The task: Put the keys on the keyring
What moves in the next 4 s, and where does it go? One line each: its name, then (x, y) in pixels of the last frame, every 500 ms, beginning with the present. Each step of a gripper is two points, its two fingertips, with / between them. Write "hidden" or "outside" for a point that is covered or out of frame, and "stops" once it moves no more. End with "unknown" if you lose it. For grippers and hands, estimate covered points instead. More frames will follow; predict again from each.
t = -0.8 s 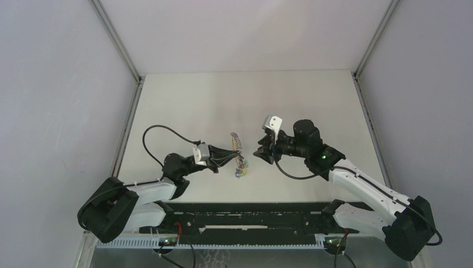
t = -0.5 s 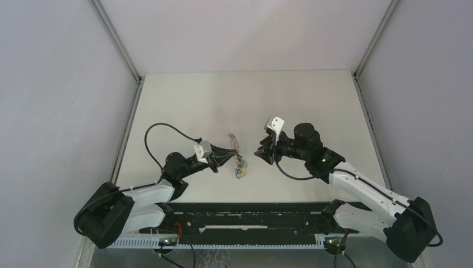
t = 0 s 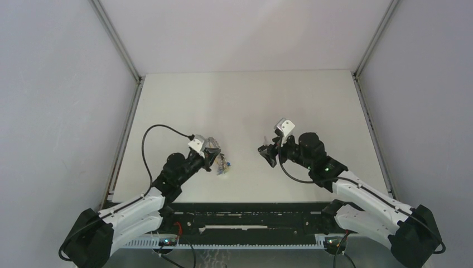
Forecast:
large keyring with colorful tagged keys: (218, 156) (219, 166) (224, 165) stops
robot's left gripper: (220, 150)/(220, 150) (220, 154)/(220, 154) (234, 156)/(234, 156) (234, 152)/(237, 157) (214, 147)/(223, 152) (187, 145)/(206, 141) (164, 139)/(184, 133) (149, 145)/(172, 141) (147, 145)/(171, 141)
robot's right gripper: (260, 152)/(272, 140) (269, 146)/(283, 137) (268, 146)/(283, 136) (266, 146)/(284, 135) (265, 153)/(282, 143) (281, 145)/(302, 142) (313, 135)/(337, 138) (320, 140)/(345, 144) (320, 141)/(345, 144)

